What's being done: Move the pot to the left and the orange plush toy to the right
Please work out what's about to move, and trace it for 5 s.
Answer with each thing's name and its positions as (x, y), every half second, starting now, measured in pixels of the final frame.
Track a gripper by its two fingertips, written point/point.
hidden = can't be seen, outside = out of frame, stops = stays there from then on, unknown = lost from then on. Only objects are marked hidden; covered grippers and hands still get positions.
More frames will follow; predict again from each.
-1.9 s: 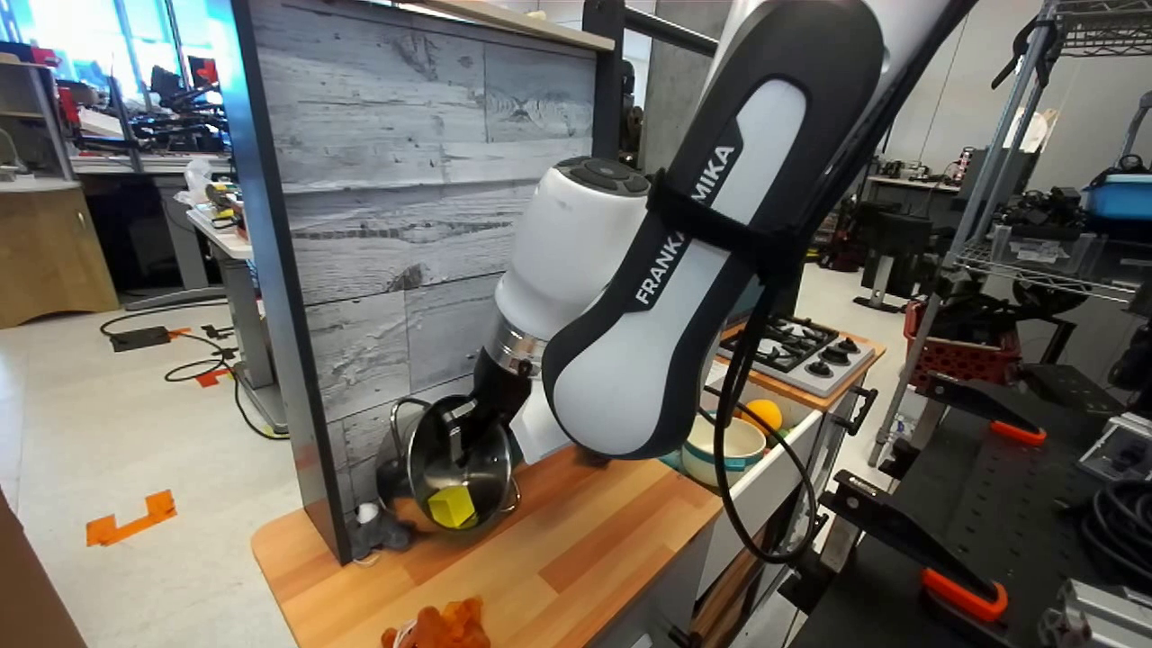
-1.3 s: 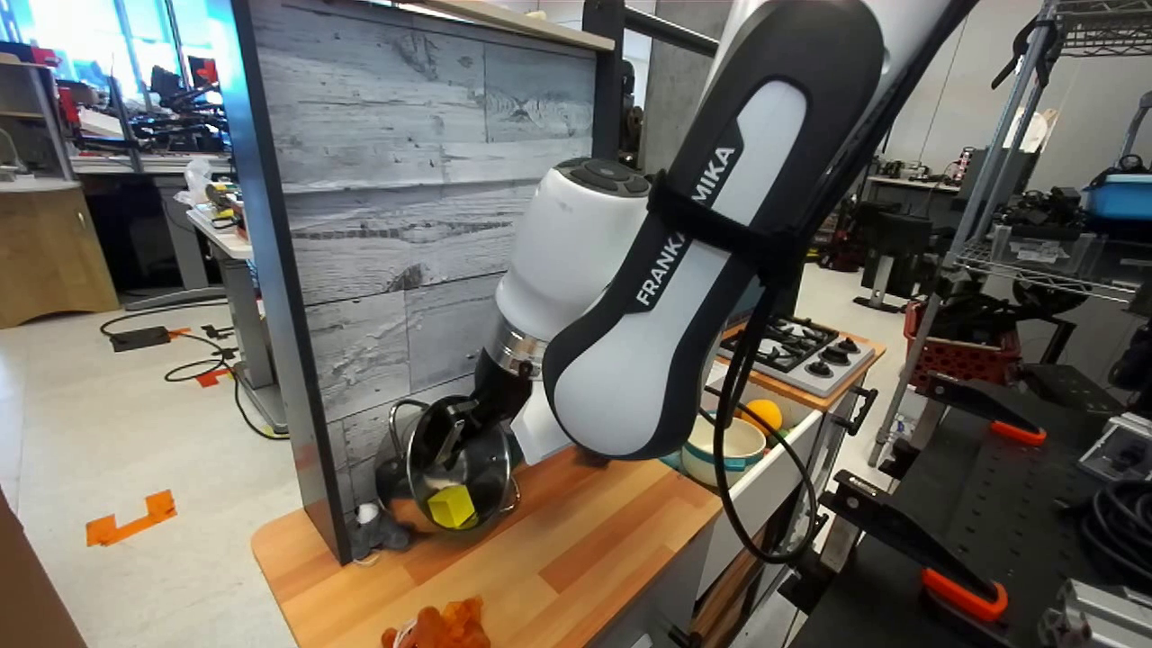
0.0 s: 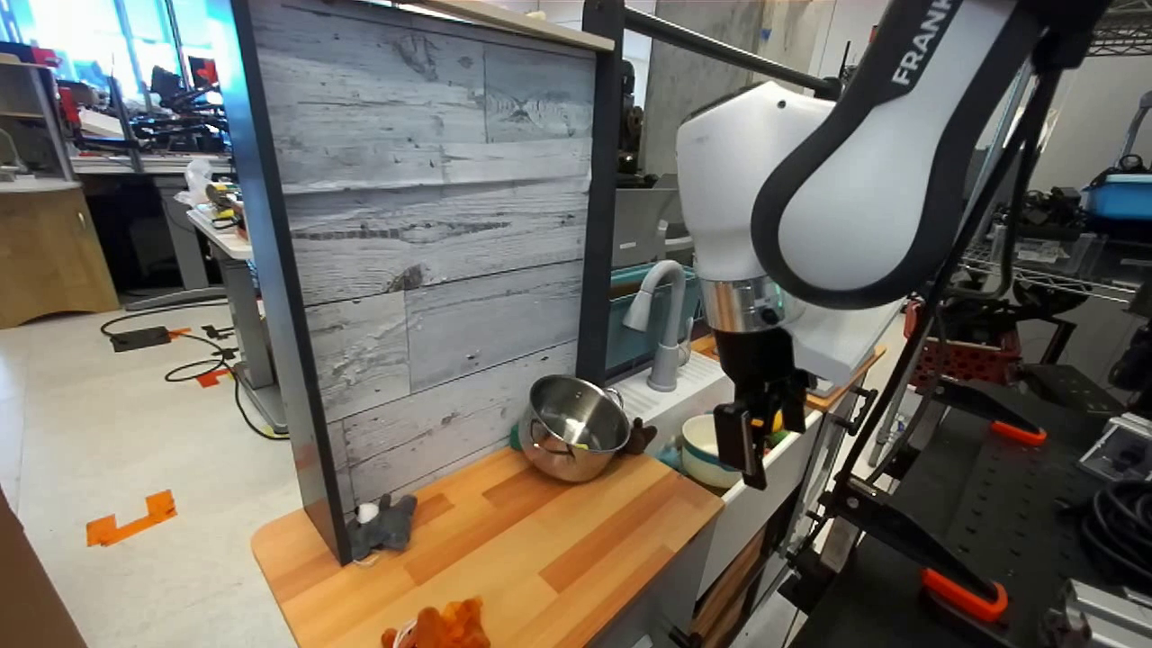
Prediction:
orange plush toy: (441, 634) (441, 634) (441, 634) (441, 634) (441, 634) (441, 634) (441, 634) (441, 634) (447, 626) (458, 584) (549, 490)
gripper: (792, 429)/(756, 481) (855, 414)/(842, 477) (743, 397)/(746, 455) (679, 401)/(707, 458) (636, 400)/(689, 449) (595, 491)/(620, 566) (549, 546)/(556, 632) (479, 604)/outside (445, 603)/outside (451, 581)/(445, 596) (541, 488)/(537, 498)

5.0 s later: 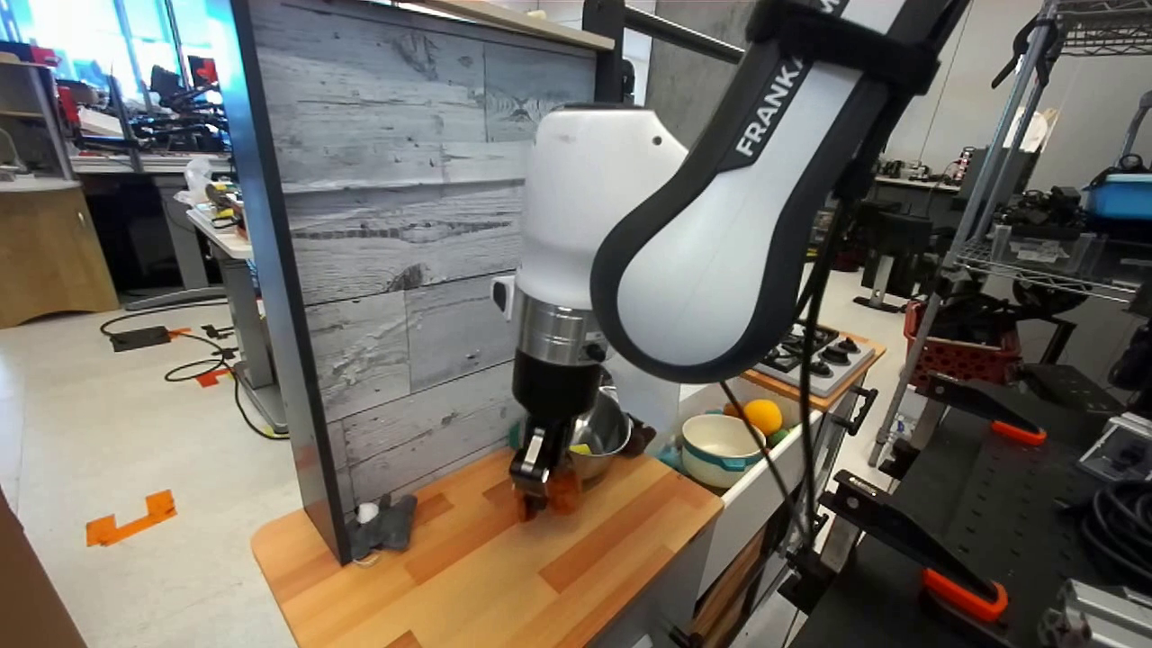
steel pot: (574, 428) (600, 411) (616, 407) (620, 406) (637, 427) (671, 484) stops
yellow block: (578, 454) hidden hidden hidden hidden (637, 474) (653, 486) stops
orange plush toy: (549, 490) (613, 405) (628, 380) (634, 383) (675, 412) (691, 401) (691, 389) (685, 342) (681, 331) (726, 321) (747, 304)
gripper: (541, 488)/(537, 498) (604, 404)/(598, 411) (619, 373)/(612, 380) (623, 376)/(616, 383) (663, 410)/(659, 419) (680, 403)/(677, 413) (686, 395)/(683, 404) (674, 343)/(668, 348) (672, 334)/(665, 338) (721, 323)/(712, 325) (747, 305)/(738, 305)

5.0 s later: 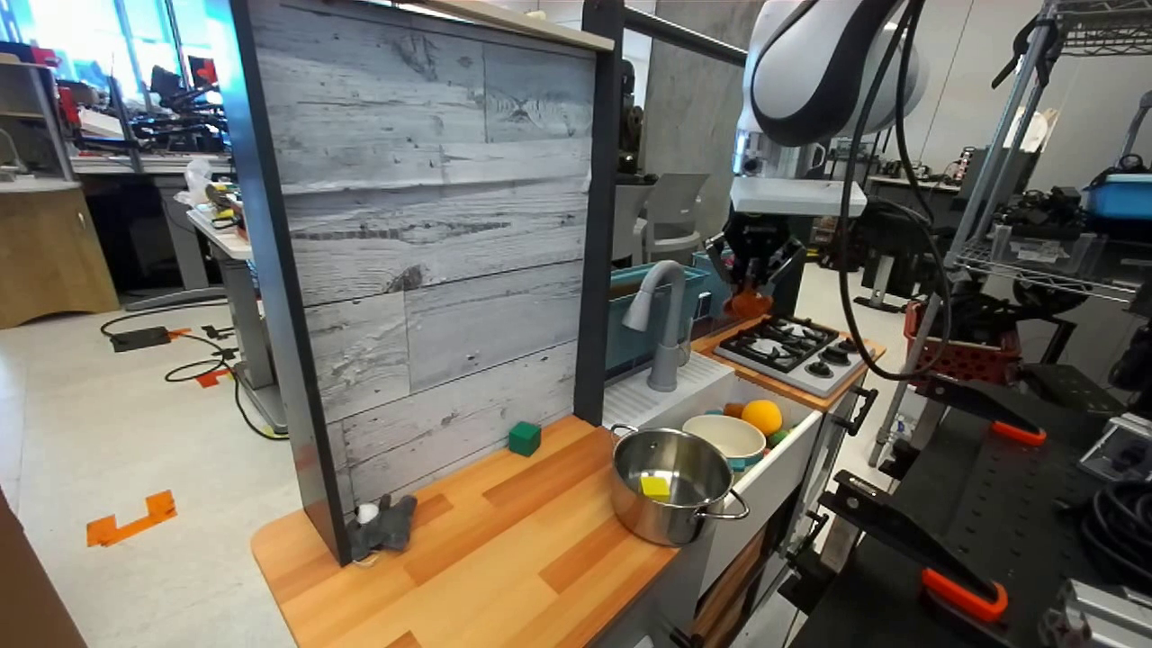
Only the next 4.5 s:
orange plush toy: (747, 304) (755, 277) (769, 275) (780, 277) (759, 300) (739, 324) (725, 347) (711, 358) stops
gripper: (747, 305)/(738, 305) (757, 278)/(749, 276) (795, 286)/(787, 283) (789, 278)/(783, 274) (770, 280)/(766, 276) (748, 320)/(744, 317) (746, 320)/(730, 309) (742, 317)/(715, 299) stops

